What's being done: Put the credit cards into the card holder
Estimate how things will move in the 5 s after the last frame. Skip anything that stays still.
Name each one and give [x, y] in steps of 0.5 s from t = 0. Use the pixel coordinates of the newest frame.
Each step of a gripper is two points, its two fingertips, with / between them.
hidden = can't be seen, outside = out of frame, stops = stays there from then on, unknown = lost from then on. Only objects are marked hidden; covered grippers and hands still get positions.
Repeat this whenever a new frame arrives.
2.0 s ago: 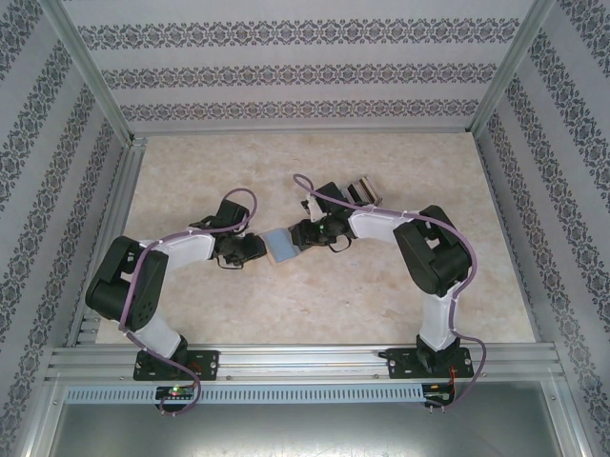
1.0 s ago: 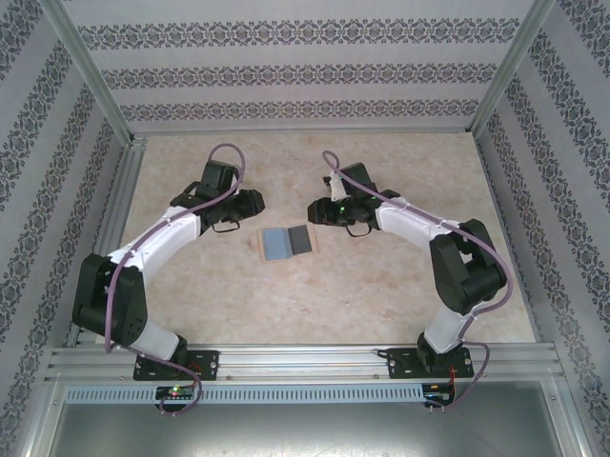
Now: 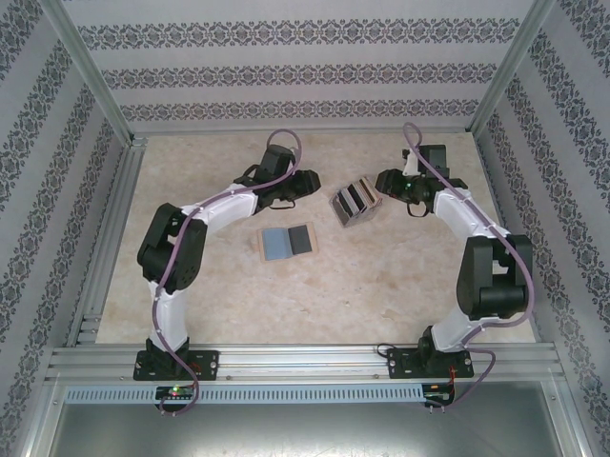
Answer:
robot's left gripper: [308, 187]/[318, 183] [322, 199]/[333, 194] [329, 199]/[342, 195] [332, 204]/[345, 200] stops
robot's right gripper: [378, 183]/[390, 188] [379, 183]/[391, 187] [376, 188]/[387, 193] [371, 192]/[382, 196] [364, 193]/[376, 197] [364, 193]/[376, 197] [364, 192]/[376, 196] [363, 189]/[375, 193] [366, 190]/[375, 193] [370, 190]/[376, 192] [375, 191]/[377, 192]

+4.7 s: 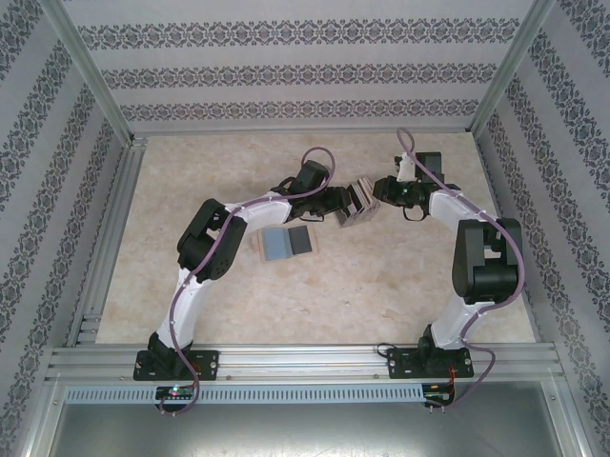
pale pink credit card: [372, 190] [373, 189] [376, 188] [380, 184] [367, 182] [342, 185] [333, 186] [327, 189] [305, 195] [284, 222] [283, 238]
robot's left gripper: [336, 206]/[348, 201] [336, 206]/[348, 201] [336, 206]/[348, 202] [334, 202]/[347, 198] [331, 203]/[341, 199] [334, 197]/[340, 194] [332, 190]/[335, 189] [329, 192]/[329, 192] [305, 195]/[305, 195] [285, 227]/[285, 227] [285, 245]/[285, 245]
robot's right gripper: [373, 190]/[376, 192] [377, 190]/[379, 191] [382, 189]/[383, 190] [389, 185]/[390, 186] [381, 185]/[382, 185] [347, 191]/[348, 192] [346, 189]/[347, 190] [343, 195]/[344, 196] [333, 210]/[338, 213] [307, 230]/[313, 231] [302, 239]/[309, 240]

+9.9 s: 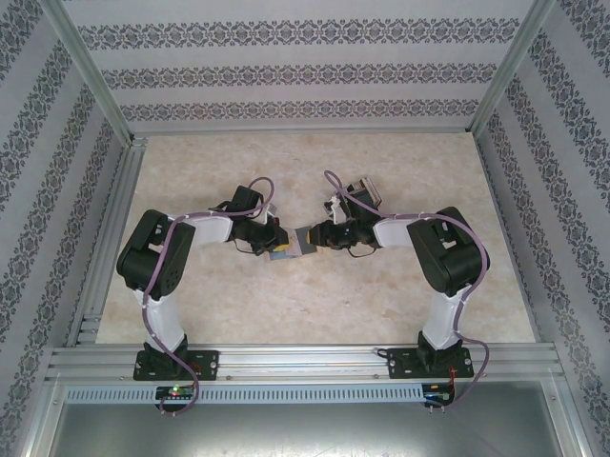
open tan card holder with blue sleeves: [293, 242] [292, 242] [291, 242] [291, 243] [281, 244] stops
pale pink credit card: [291, 243] [290, 243] [290, 244] [290, 245] [279, 245] [275, 246] [276, 235] [282, 218] [282, 210] [284, 206] [289, 206]
robot's left gripper: [290, 246]/[290, 245] [291, 246]/[292, 246] [295, 247]/[296, 246] [287, 250]/[297, 245] [275, 250]/[287, 247] [282, 249]/[282, 249] [283, 236]/[283, 236] [288, 220]/[289, 219] [289, 212]/[290, 212] [288, 210]/[291, 206] [284, 210]/[287, 207]
robot's right gripper: [307, 240]/[314, 242] [307, 240]/[314, 242] [309, 239]/[315, 241] [309, 239]/[315, 241] [309, 240]/[315, 241] [300, 241]/[306, 243] [297, 239]/[303, 241] [290, 223]/[293, 225] [289, 216]/[291, 219] [292, 213]/[292, 214] [298, 213]/[298, 213]

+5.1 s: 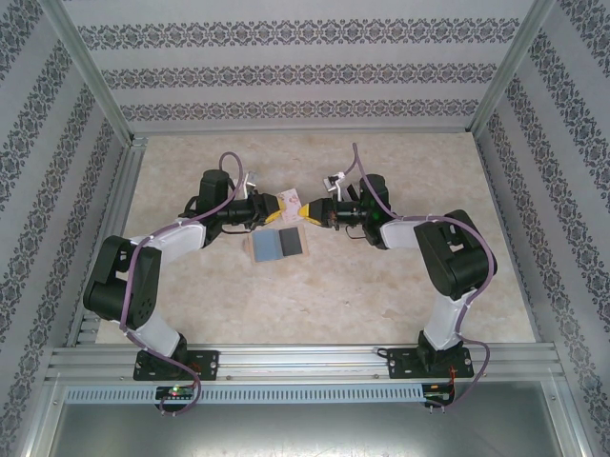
pale pink credit card: [290, 206] [286, 209] [277, 228] [275, 236] [272, 244] [274, 242] [274, 242] [276, 243] [280, 243] stops
robot's left gripper: [283, 210]/[285, 207] [283, 210]/[283, 210] [273, 227]/[274, 227] [270, 243]/[271, 243] [271, 245]/[271, 245] [272, 240]/[273, 239] [271, 240]/[271, 240] [273, 242]/[273, 242] [276, 243]/[277, 243] [282, 243]/[282, 243] [280, 244]/[285, 242]
robot's right gripper: [299, 213]/[300, 213] [295, 218]/[295, 218] [297, 224]/[299, 227] [300, 241]/[302, 242] [299, 246]/[302, 247] stops

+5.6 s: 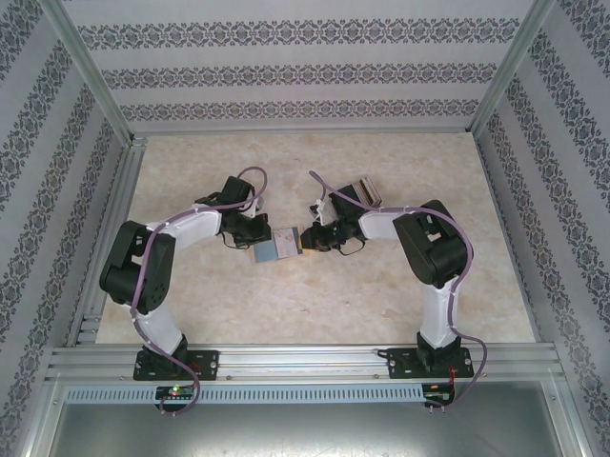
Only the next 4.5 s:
robot's left gripper: [270, 239]/[270, 239] [261, 249]/[261, 249] [263, 247]/[263, 247] [262, 247]/[263, 247] [260, 243]/[265, 241] [265, 224]/[271, 222] [276, 221]/[283, 218] [313, 213]/[322, 210] [332, 214]/[342, 210] [333, 216]/[343, 212]
robot's right gripper: [299, 247]/[302, 247] [281, 241]/[284, 241] [273, 250]/[277, 249] [282, 247]/[285, 246] [285, 238]/[289, 238] [320, 230]/[324, 230] [366, 201]/[374, 203] [375, 191]/[384, 194] [364, 191]/[374, 194] [362, 191]/[371, 193]

